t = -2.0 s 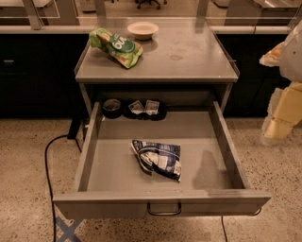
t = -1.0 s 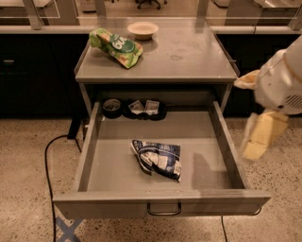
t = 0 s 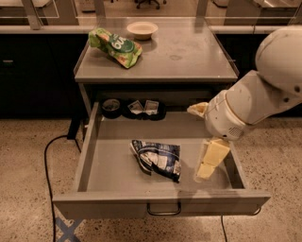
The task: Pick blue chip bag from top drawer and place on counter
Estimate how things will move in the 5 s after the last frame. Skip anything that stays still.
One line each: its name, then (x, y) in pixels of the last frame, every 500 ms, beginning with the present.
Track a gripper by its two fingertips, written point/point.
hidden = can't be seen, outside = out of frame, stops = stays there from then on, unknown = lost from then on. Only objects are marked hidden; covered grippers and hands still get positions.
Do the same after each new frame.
blue chip bag: (159, 158) (159, 158) (159, 158) (159, 158) (159, 158) (159, 158) (159, 158) (159, 158) (158, 159) (157, 152) (154, 130)
robot gripper: (187, 110)/(199, 180) (179, 108)/(192, 171) (170, 106)/(184, 162) (161, 114)/(174, 169) (153, 122)/(163, 176) (147, 127)/(155, 180) (145, 127)/(152, 178) (141, 134)/(148, 179) (141, 140)/(144, 172) (141, 135)/(141, 158) (141, 113)/(137, 135)

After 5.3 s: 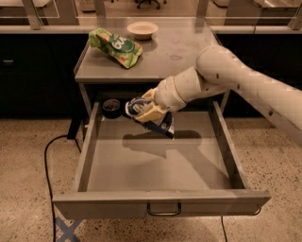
blue chip bag: (152, 116) (149, 94) (151, 91) (149, 77) (150, 56) (155, 38) (158, 23) (162, 24) (174, 25) (187, 26) (189, 33)
robot gripper: (140, 99)/(135, 119) (137, 73)/(131, 95) (139, 69)/(132, 91) (136, 56)/(131, 79) (134, 36)/(131, 60) (139, 18)/(137, 42) (144, 2)/(141, 27) (148, 3)/(145, 28) (159, 5)/(157, 30) (174, 7)/(171, 29) (179, 14)/(174, 34)

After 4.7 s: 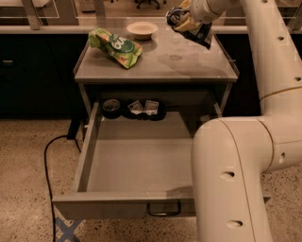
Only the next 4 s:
blue chip bag: (191, 27) (188, 36) (183, 49) stops
robot gripper: (179, 8)/(175, 29) (179, 17)/(174, 37) (174, 31)/(168, 50) (173, 31)/(166, 50) (172, 29)/(167, 48) (173, 31)/(167, 50) stops

